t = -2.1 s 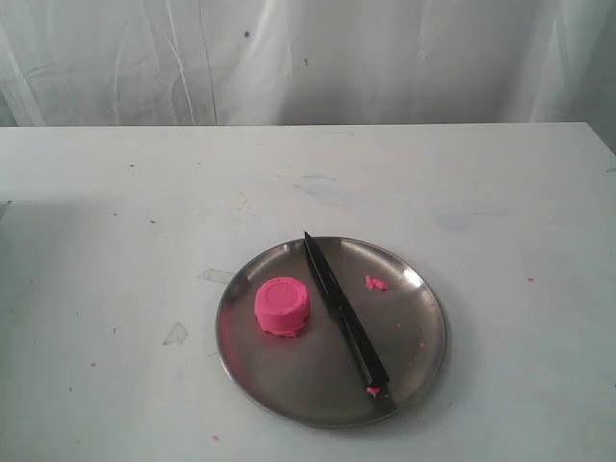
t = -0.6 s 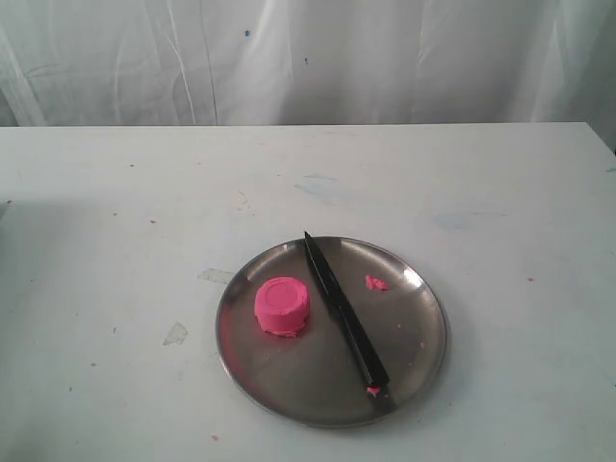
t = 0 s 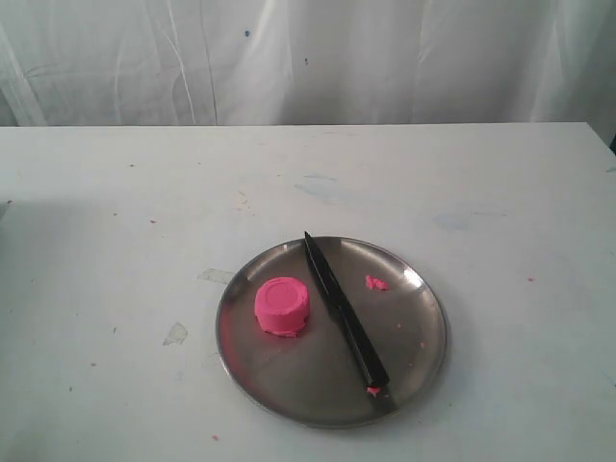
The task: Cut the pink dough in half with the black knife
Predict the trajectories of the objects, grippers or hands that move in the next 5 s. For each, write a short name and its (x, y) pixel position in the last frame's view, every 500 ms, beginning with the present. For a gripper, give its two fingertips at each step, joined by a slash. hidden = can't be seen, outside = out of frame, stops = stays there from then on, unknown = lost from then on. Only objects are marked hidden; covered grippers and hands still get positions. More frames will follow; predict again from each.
black knife: (344, 310) (344, 310) (344, 310) (344, 310) (343, 309) (339, 304) (338, 305) (338, 305) (343, 303) (363, 308) (383, 332)
robot's right gripper: outside (543, 162)/(543, 162) (443, 234)/(443, 234) (347, 335)/(375, 313) (351, 340)/(371, 324) (359, 324)/(362, 322) (365, 323)/(373, 316) (353, 338)/(376, 318) (359, 342)/(374, 329) (390, 331)/(406, 316) (411, 383)/(427, 367)

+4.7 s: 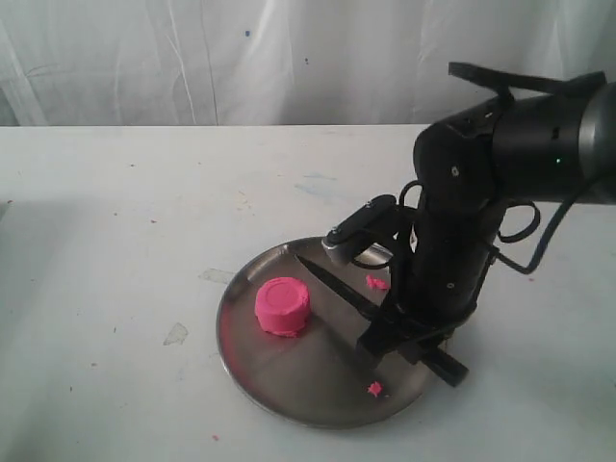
black knife: (378, 318) (385, 342) (391, 356) (392, 354) (392, 354) (392, 354) (391, 357) (404, 341) (417, 324) (417, 328) (418, 332)
robot's right gripper: (405, 356)/(422, 341) (418, 402)/(435, 386) (423, 397)/(442, 376) (423, 387)/(446, 367) (452, 395)/(465, 369) (438, 432)/(457, 385) (460, 424)/(473, 393) (469, 404)/(482, 379) (455, 365)/(474, 348) (441, 370)/(460, 362) (447, 391)/(464, 391)

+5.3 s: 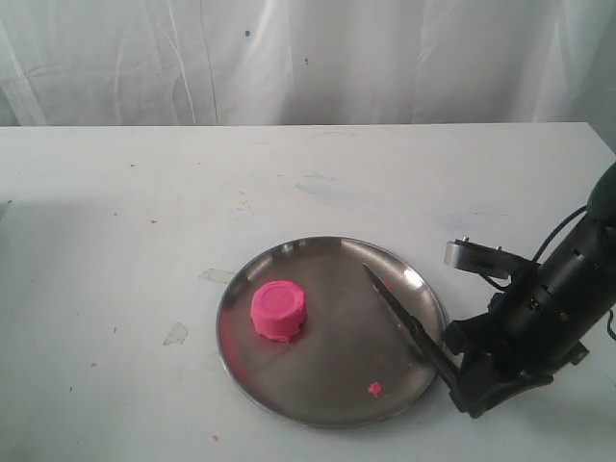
black knife: (421, 337) (421, 337) (423, 337) (423, 336) (423, 336) (423, 336) (415, 343) (420, 329) (427, 301) (394, 278) (370, 254)
robot's right gripper: (451, 407)/(468, 408) (445, 393)/(474, 393) (442, 359)/(471, 358) (450, 367)/(475, 334) (454, 418)/(480, 362) (461, 424)/(483, 366) (478, 392)/(486, 372) (487, 358)/(497, 339) (451, 363)/(466, 358) (422, 347)/(437, 345) (392, 324)/(407, 323)

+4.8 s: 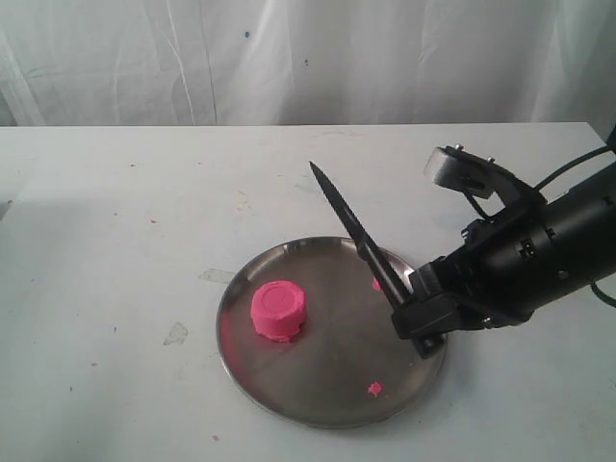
black knife: (372, 257) (369, 248) (371, 245) (373, 242) (375, 239) (376, 237) (376, 228) (377, 226) (379, 231) (385, 248) (369, 268)
pink dough: (278, 310) (278, 310) (278, 310) (278, 310) (278, 310) (278, 310) (278, 310) (280, 309) (296, 305) stops
robot's left gripper: outside outside outside (130, 212)/(133, 212) (68, 240)/(71, 242) (199, 295)/(202, 297) (228, 309)/(230, 312) (235, 316)/(236, 319) (269, 324)/(271, 327) (254, 257)/(255, 261) (251, 246)/(252, 250)
robot's right gripper: (395, 326)/(409, 325) (390, 320)/(405, 320) (392, 310)/(406, 310) (394, 313)/(408, 312) (395, 308)/(409, 307) (395, 307)/(409, 307) (397, 296)/(411, 295) (397, 297)/(411, 295) (403, 303)/(417, 300) (420, 323)/(434, 318) (409, 324)/(423, 314)

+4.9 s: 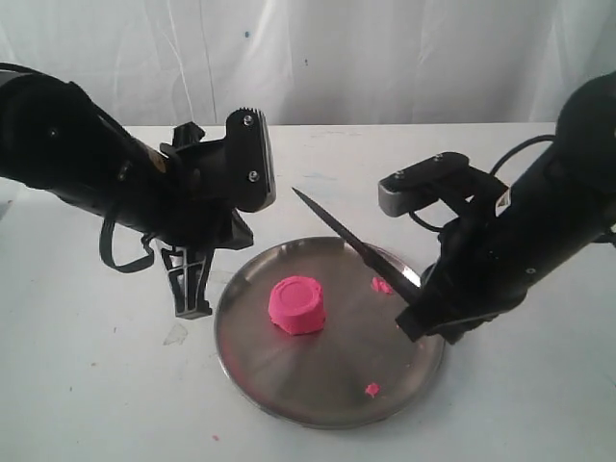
black knife: (375, 259) (342, 302) (338, 304) (336, 317) stops
robot's left gripper: (246, 239)/(247, 243) (268, 238)/(270, 241) (246, 218)/(248, 220) (262, 229)/(264, 231) (267, 243)/(269, 245) (266, 251)/(269, 253) (267, 252)/(270, 254) (267, 252)/(270, 254) (267, 256)/(270, 258) stops
robot's right gripper: (419, 329)/(433, 319) (382, 355)/(395, 344) (379, 359)/(392, 348) (380, 375)/(392, 364) stops

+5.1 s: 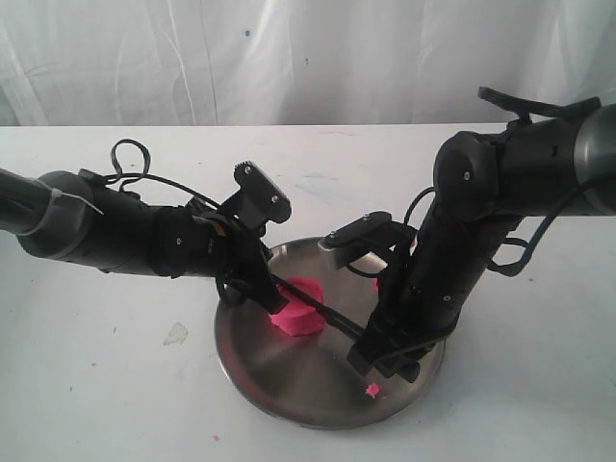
robot's left gripper: (267, 258)/(269, 260) (267, 259)/(269, 261) (267, 260)/(269, 262) (267, 260)/(269, 262) (267, 261)/(269, 263) (267, 262)/(269, 264) (267, 262)/(269, 264) (267, 263)/(269, 265) (267, 261)/(269, 263) (270, 232)/(272, 234) (267, 254)/(269, 257)

